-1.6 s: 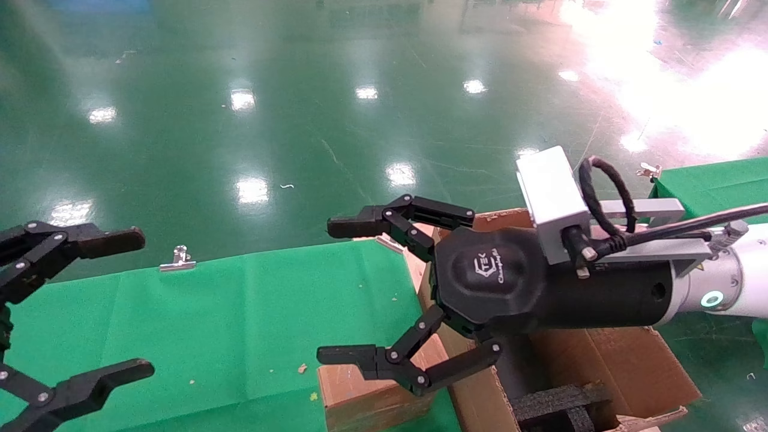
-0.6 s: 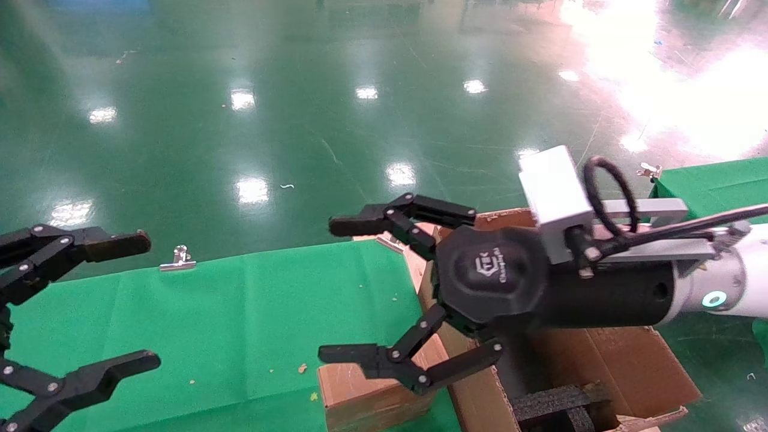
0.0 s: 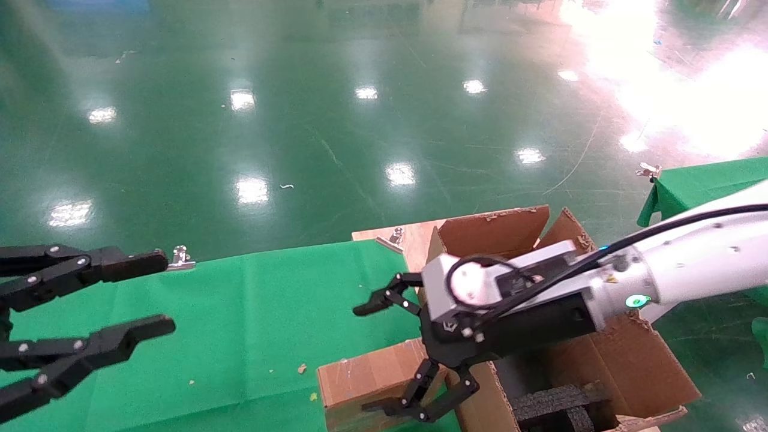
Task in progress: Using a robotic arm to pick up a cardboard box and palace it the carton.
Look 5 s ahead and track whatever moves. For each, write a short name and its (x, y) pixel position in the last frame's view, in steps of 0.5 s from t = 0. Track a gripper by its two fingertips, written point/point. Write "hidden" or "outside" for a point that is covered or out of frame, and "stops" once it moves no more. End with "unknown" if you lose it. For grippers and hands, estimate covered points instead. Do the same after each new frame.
small cardboard box: (377, 386) (377, 386) (377, 386) (377, 386) (377, 386) (375, 383) (363, 348) (349, 249) (442, 222) (557, 242) (602, 277)
robot's left gripper: (104, 337)/(97, 267) (111, 310)/(108, 288) (111, 301)/(110, 295) (111, 302)/(110, 294) (110, 316)/(106, 282) (102, 340)/(95, 265) (90, 360)/(81, 254) (85, 367)/(75, 251) stops
robot's right gripper: (367, 391)/(359, 316) (384, 394)/(367, 332) (401, 395)/(376, 341) (403, 397)/(376, 344) (400, 395)/(376, 346) (394, 390)/(377, 355) (378, 351)/(371, 334) (360, 252)/(355, 239) (453, 199)/(449, 187) (561, 216)/(559, 206) (608, 258)/(610, 251)

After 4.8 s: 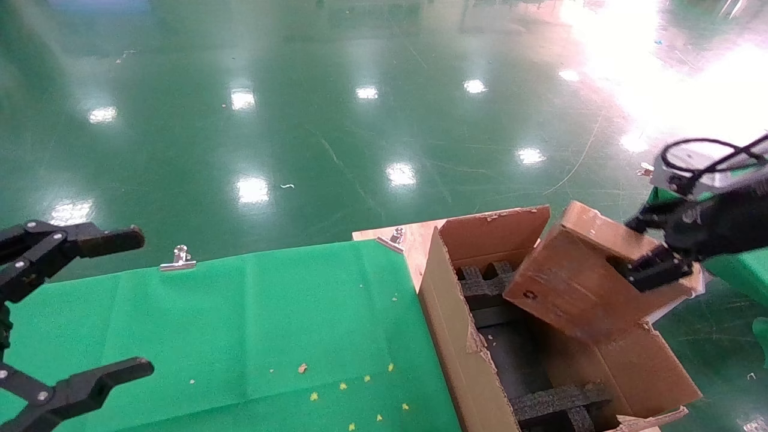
small cardboard box: (598, 274) (608, 283) (619, 292) (624, 300) (610, 307) (599, 306) (584, 315) (578, 323) (573, 331) (570, 335) (568, 339)
robot's right gripper: (591, 242)/(592, 233) (631, 272)/(636, 267) (644, 274)/(649, 270) (632, 274)/(638, 272) (621, 277)/(627, 276) (609, 282)/(616, 280) (585, 291)/(592, 289) (574, 302)/(581, 300) (571, 317)/(577, 316) (568, 330)/(574, 328) (564, 331)/(573, 328)

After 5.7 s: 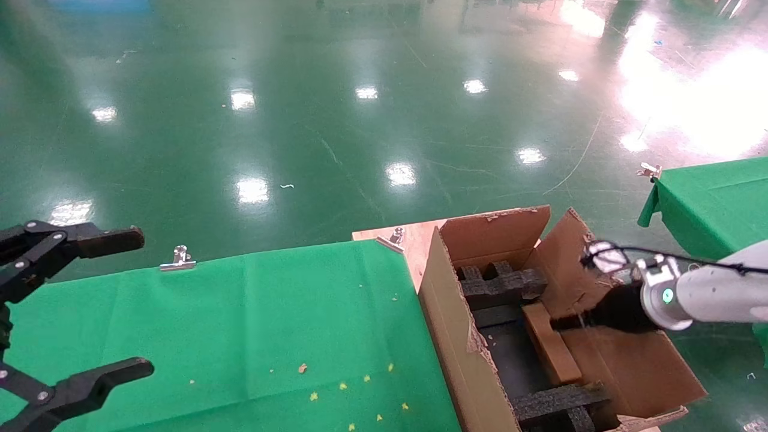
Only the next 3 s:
robot's right gripper: (554, 307)/(580, 300) (501, 244)/(534, 230) (448, 250)/(478, 226) (425, 254)/(453, 225) (384, 265)/(408, 224) (350, 282)/(369, 226) (330, 309)/(340, 229)

